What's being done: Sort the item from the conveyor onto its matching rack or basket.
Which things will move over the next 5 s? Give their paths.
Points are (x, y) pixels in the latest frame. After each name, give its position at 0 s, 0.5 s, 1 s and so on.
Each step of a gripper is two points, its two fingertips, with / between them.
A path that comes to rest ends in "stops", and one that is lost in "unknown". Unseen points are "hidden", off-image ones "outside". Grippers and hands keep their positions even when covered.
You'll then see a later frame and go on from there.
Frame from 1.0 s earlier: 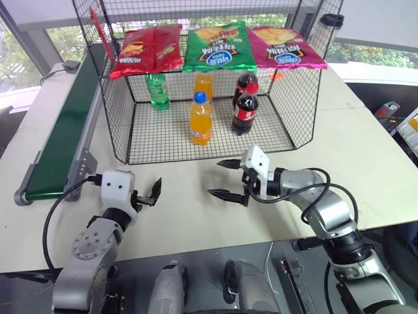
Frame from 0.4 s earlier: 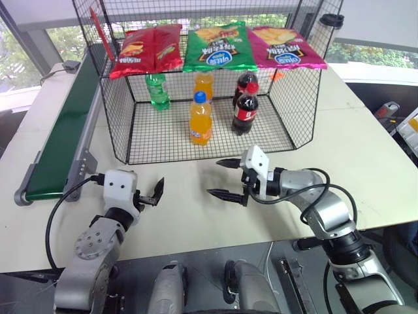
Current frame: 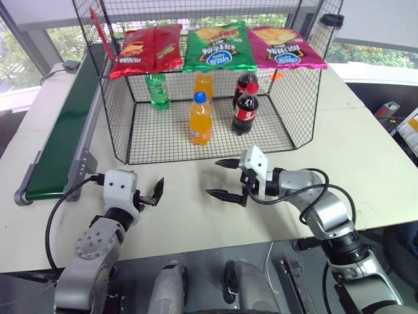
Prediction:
green soda bottle with yellow cap: hidden hidden (78, 50) (77, 52) (69, 67) (58, 86) (43, 112) (29, 141) (26, 159) (56, 143) (117, 123)
left gripper: (120, 173)/(164, 177) (118, 172)/(162, 175) (62, 170)/(114, 165) (34, 183)/(86, 175) (26, 189)/(78, 178) (9, 180)/(60, 170) (1, 173)/(47, 163) (6, 167)/(53, 160) (20, 160)/(61, 154) (52, 146)/(86, 142) (112, 128)/(144, 128)
right gripper: (214, 163)/(205, 190) (209, 159)/(200, 190) (206, 160)/(199, 190) (206, 162)/(199, 192) (206, 163)/(199, 193) (206, 162)/(199, 192) (204, 159)/(198, 191) (203, 158)/(197, 191) (204, 158)/(197, 190) (206, 156)/(198, 186) (214, 152)/(203, 179)

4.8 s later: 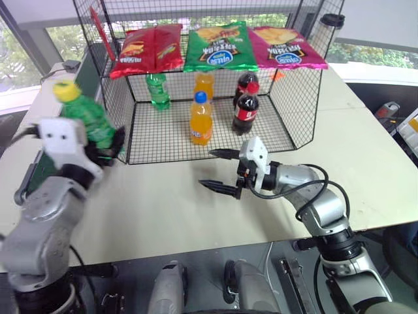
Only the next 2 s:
green soda bottle with yellow cap: (91, 122) (157, 125) stops
left gripper: (88, 128)/(124, 126) (148, 130)/(174, 130) (146, 128)/(173, 126) (138, 122)/(175, 121) (133, 113)/(172, 113)
right gripper: (208, 152)/(199, 181) (222, 150)/(209, 175) (223, 152)/(210, 175) stops

